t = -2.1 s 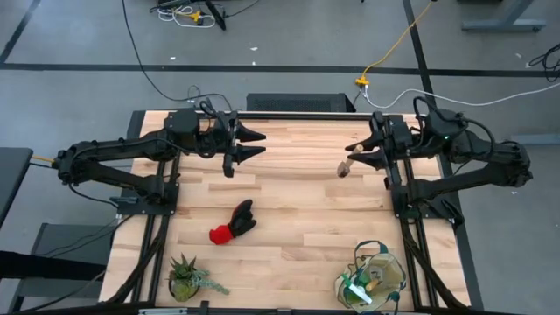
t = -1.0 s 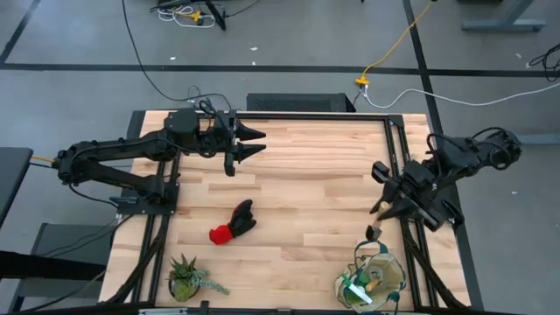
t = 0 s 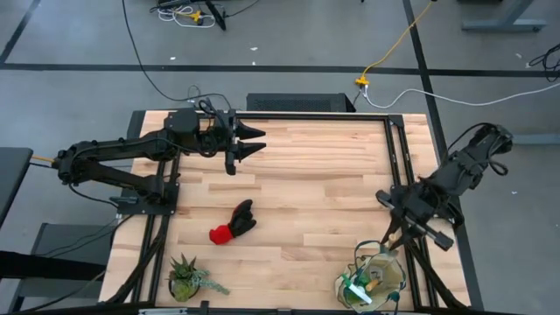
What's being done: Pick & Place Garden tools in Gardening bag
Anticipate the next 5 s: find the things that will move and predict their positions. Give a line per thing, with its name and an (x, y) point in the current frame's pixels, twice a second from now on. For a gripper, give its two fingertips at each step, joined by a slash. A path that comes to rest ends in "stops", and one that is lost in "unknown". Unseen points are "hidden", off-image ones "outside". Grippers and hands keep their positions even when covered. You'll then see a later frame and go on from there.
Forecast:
small wooden-handled trowel: (388, 248) (383, 257) (378, 267) (374, 275) (372, 277) (369, 281) stops
robot's left gripper: (265, 134)/(266, 144) (265, 133)/(266, 144) (265, 132)/(266, 142) (265, 132)/(266, 143) (265, 132)/(266, 143) (265, 132)/(266, 143) (265, 132)/(266, 143) (265, 133)/(266, 143) (263, 133)/(263, 144) (239, 127)/(239, 139) (225, 134)/(224, 145)
robot's right gripper: (390, 250)/(385, 246) (379, 268)/(375, 265) (378, 275)/(374, 272) (378, 276)/(374, 273) (378, 276)/(374, 273) (381, 277)/(373, 271) (381, 279)/(368, 268) (371, 270)/(359, 259) (359, 248)/(350, 234) (348, 221)/(341, 206) (344, 214)/(339, 199)

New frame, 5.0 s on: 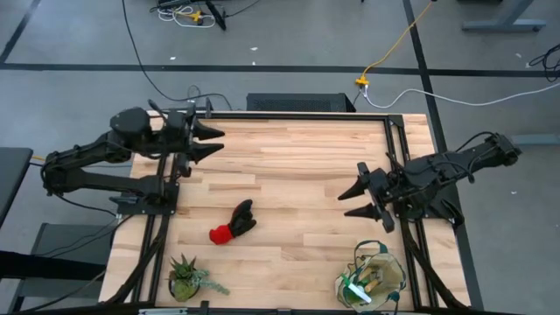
robot's left gripper: (225, 134)/(224, 145) (236, 160)/(236, 170) (244, 181)/(245, 190) (242, 194)/(245, 202) (237, 200)/(243, 207) (234, 202)/(244, 213) (237, 204)/(248, 216) (239, 205)/(249, 217) (241, 208)/(248, 215) stops
robot's right gripper: (344, 214)/(339, 199) (341, 208)/(336, 193) (339, 204)/(335, 189) (340, 204)/(336, 189) (340, 204)/(336, 189) (339, 203)/(335, 188) (339, 201)/(335, 186) (338, 200)/(335, 185) stops

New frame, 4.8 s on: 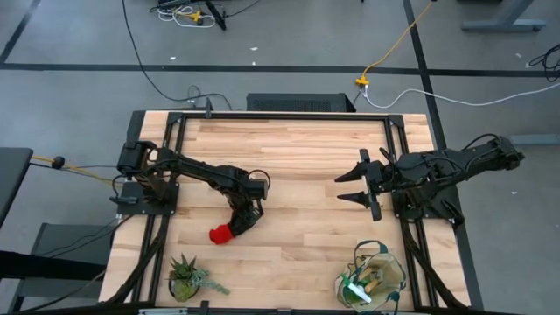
black and red glove: (235, 222) (239, 220) (243, 217) (260, 195) (280, 168) (299, 147) (313, 137) (323, 131) stops
robot's left gripper: (243, 211)/(245, 212) (244, 211)/(245, 212) (248, 210)/(249, 211) (274, 187)/(274, 188) (288, 159)/(288, 160) (304, 137)/(304, 138) (315, 126)/(316, 127) (322, 122)/(322, 123) stops
robot's right gripper: (337, 196)/(335, 181) (337, 196)/(335, 181) (337, 195)/(335, 179) (336, 193)/(334, 177) (334, 185)/(334, 170) (334, 177)/(336, 161) (333, 167)/(342, 145) (331, 152)/(341, 130) (311, 149)/(324, 128) (311, 145)/(325, 125) (313, 142)/(323, 127)

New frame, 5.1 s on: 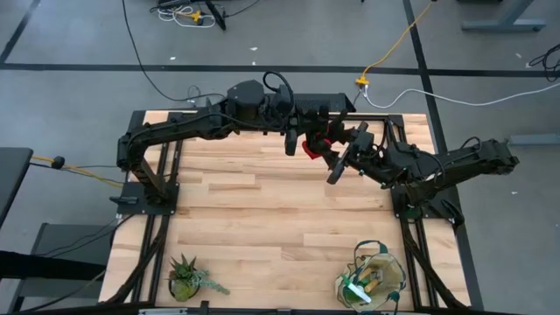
black and red glove: (325, 131) (325, 130) (325, 130) (324, 130) (324, 130) (324, 130) (324, 131) (326, 131) (330, 132) (335, 135) (344, 142)
robot's left gripper: (323, 121)/(323, 122) (323, 121)/(323, 122) (323, 121)/(323, 122) (322, 120)/(323, 122) (322, 120)/(323, 122) (322, 119)/(323, 125) (318, 118)/(321, 131) (311, 115)/(313, 129) (299, 111)/(300, 126) (296, 120)/(296, 134) (293, 129)/(293, 132)
robot's right gripper: (313, 142)/(322, 128) (315, 139)/(321, 130) (316, 137)/(320, 131) (317, 136)/(319, 133) (317, 135)/(319, 133) (317, 136)/(319, 133) (317, 135)/(319, 133) (320, 136)/(321, 134) (332, 132)/(333, 129) (335, 142)/(336, 139) (347, 151)/(347, 149)

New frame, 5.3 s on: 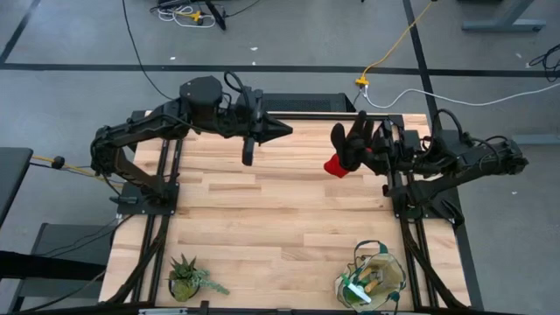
black and red glove: (350, 147) (352, 151) (354, 158) (362, 172) (380, 185) (401, 201) (410, 218) (413, 235) (410, 256) (402, 263) (394, 269)
robot's left gripper: (291, 130)/(291, 131) (250, 125)/(250, 125) (229, 122)/(229, 122) stops
robot's right gripper: (352, 153)/(351, 150) (354, 156)/(354, 154) (359, 162)/(358, 160) (363, 181)/(363, 180) (379, 186)/(378, 186) (405, 210)/(404, 209) (418, 222)/(417, 221) (420, 241)/(419, 240) (417, 262)/(416, 261) (411, 277)/(410, 276) (399, 277)/(398, 277)

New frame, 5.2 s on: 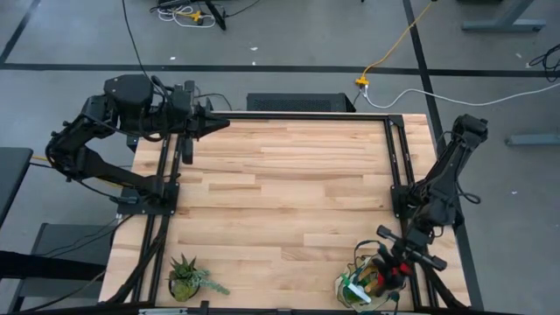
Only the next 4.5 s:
black and red glove: (390, 271) (385, 271) (383, 270) (382, 271) (382, 272) (381, 275) (378, 281) stops
robot's right gripper: (395, 276)/(394, 276) (390, 274)/(389, 274) (387, 273)/(386, 272) (388, 274)/(385, 271) (391, 276)/(382, 270) (395, 278)/(379, 267) (396, 279)/(377, 266) (399, 281)/(379, 267) stops

